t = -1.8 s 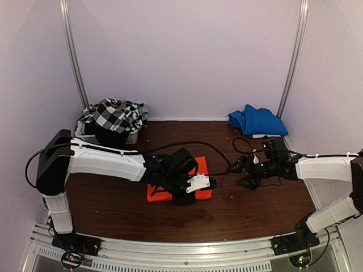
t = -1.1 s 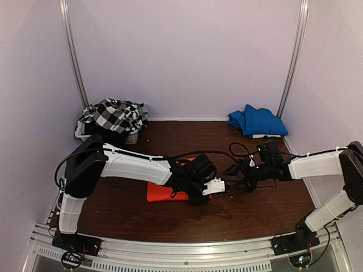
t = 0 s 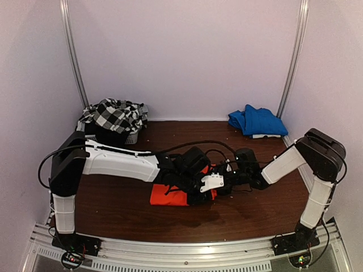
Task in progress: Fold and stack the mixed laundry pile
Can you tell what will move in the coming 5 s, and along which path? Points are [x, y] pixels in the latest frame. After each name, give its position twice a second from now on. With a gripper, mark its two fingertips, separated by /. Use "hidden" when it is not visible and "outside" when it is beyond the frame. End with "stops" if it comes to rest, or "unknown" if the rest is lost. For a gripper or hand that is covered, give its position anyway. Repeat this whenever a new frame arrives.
orange-red T-shirt: [183, 185] [182, 186] [192, 186] [215, 169] [233, 158] [202, 190] [196, 192] [192, 197] [192, 203] [191, 202] [188, 197]
left gripper: [208, 200]/[211, 198] [204, 199]/[208, 197] [205, 203]/[204, 186] [182, 184]/[177, 172] [159, 167]/[151, 159] [144, 168]/[146, 163] [157, 192]/[157, 182] [164, 197]/[163, 189] [159, 179]/[162, 177] [164, 180]/[167, 178] [170, 179]/[173, 176]
right gripper: [209, 172]/[213, 191] [204, 168]/[207, 181] [214, 169]/[215, 175] [219, 156]/[222, 159] [218, 149]/[222, 151] [177, 192]/[182, 194] [189, 188]/[196, 190] [194, 191]/[204, 193] [197, 192]/[206, 195] [215, 178]/[223, 180] [217, 171]/[227, 176]

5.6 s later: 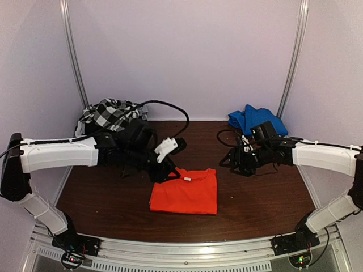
orange-red T-shirt: [184, 192] [184, 192] [184, 192] [185, 190] [184, 189] [182, 190] [194, 167] [218, 148] [245, 131] [251, 116] [261, 114]
left gripper: [177, 178]/[180, 175] [198, 215]/[204, 209] [204, 223]/[209, 217] [207, 208]/[212, 204] [206, 205]/[210, 201] [203, 206]/[207, 202] [195, 192]/[187, 183] [181, 188]/[172, 177] [177, 191]/[169, 180] [177, 195]/[170, 183] [178, 193]/[172, 182]
right gripper: [220, 164]/[230, 171] [228, 180]/[237, 191] [229, 182]/[238, 196] [222, 183]/[226, 201] [214, 179]/[217, 198] [207, 177]/[209, 190] [204, 143]/[206, 149] [225, 126]/[228, 129] [246, 109]/[249, 111] [254, 93]/[255, 98] [267, 94]/[268, 99]

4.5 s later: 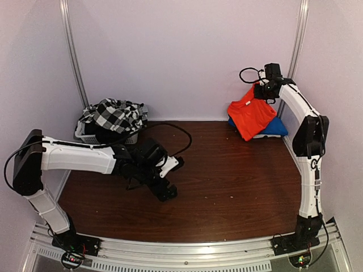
orange-red T-shirt: [252, 115] [261, 114] [265, 120] stops
black-and-white checkered shirt: [114, 116] [114, 116] [114, 116] [114, 116] [114, 116] [116, 115] [118, 96] [167, 71] [176, 111] [177, 155] [178, 178]
left gripper: [177, 195]/[170, 184] [179, 193]/[172, 182] [175, 179]/[171, 168] [148, 108]/[145, 97] [112, 101]/[106, 101] [109, 104]/[105, 106] [118, 66]/[117, 69] [144, 15]/[142, 18] [146, 73]/[144, 71] [137, 144]/[134, 137] [144, 186]/[141, 175]
right gripper: [255, 92]/[256, 97] [268, 94]/[269, 100] [270, 102]/[275, 107] [277, 81]/[280, 72] [250, 95]/[256, 99] [219, 118]/[227, 123] [214, 120]/[223, 125] [221, 116]/[231, 125] [220, 138]/[232, 146] [216, 167]/[230, 172] [210, 184]/[223, 186]

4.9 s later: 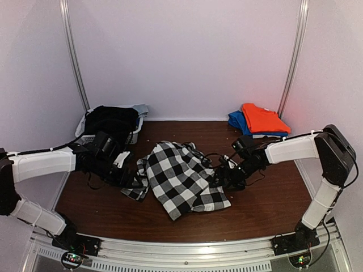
black-and-white checkered shirt: [178, 178] [179, 177] [178, 153] [191, 177] [194, 183] [194, 183] [192, 182] [190, 181] [188, 180] stops
left gripper: [143, 186]/[141, 176] [149, 184]/[146, 172] [136, 165]/[134, 160] [147, 174]/[149, 169] [186, 186]/[190, 177] [189, 184]/[196, 177] [179, 163]/[185, 158] [170, 138]/[173, 134] [160, 113]/[161, 109] [160, 99]/[160, 95] [152, 91]/[152, 88]
right gripper: [210, 185]/[224, 188] [210, 176]/[214, 178] [171, 102]/[173, 105] [233, 142]/[240, 149] [238, 161]/[249, 168] [236, 171]/[247, 179] [227, 168]/[238, 175] [215, 159]/[225, 167] [204, 151]/[212, 159] [187, 150]/[197, 159] [190, 160]/[196, 170]

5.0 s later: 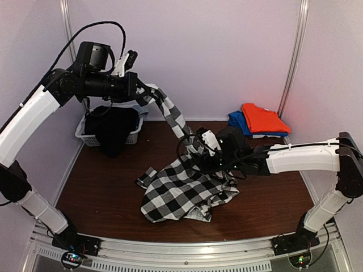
black-and-white checkered shirt: [187, 179] [179, 173] [191, 178] [201, 178] [205, 177] [215, 175] [225, 171] [225, 164] [223, 147] [237, 153] [235, 173]
left gripper: [151, 93]/[151, 90] [168, 68]/[168, 65] [157, 121]/[158, 117] [170, 185]/[175, 178] [211, 209]/[219, 200] [183, 185]/[187, 179] [203, 183]/[207, 176] [226, 169]/[230, 162] [168, 159]/[171, 145] [141, 159]/[149, 146] [172, 177]/[176, 171]
right gripper: [191, 159]/[197, 169] [173, 165]/[183, 173] [203, 127]/[207, 133] [223, 110]/[224, 114] [231, 110]/[232, 115] [249, 109]/[249, 113] [250, 110]/[251, 114] [246, 98]/[247, 101] [260, 77]/[261, 81] [271, 85]/[272, 89] [268, 131]/[270, 135]

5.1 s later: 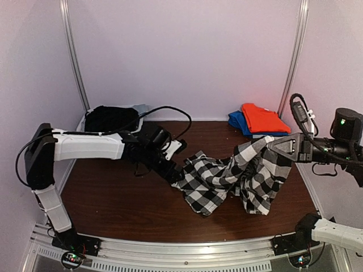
black-and-white checkered shirt: [235, 178] [231, 187] [200, 197] [200, 197] [201, 189] [202, 174] [196, 193] stops
left gripper: [180, 182]/[184, 178] [170, 190]/[174, 186] [131, 198]/[137, 187] [145, 187]/[150, 181] [154, 172]/[158, 169] [140, 168]/[144, 163] [144, 198]/[153, 192] [163, 200]/[170, 196] [164, 204]/[170, 199] [165, 208]/[170, 203] [166, 211]/[170, 205]
right gripper: [268, 144]/[269, 147] [276, 166]/[277, 170] [267, 181]/[269, 184] [265, 179]/[267, 182] [264, 166]/[266, 169] [264, 150]/[266, 153] [260, 198]/[265, 203] [260, 200]/[265, 206] [260, 199]/[265, 206] stops

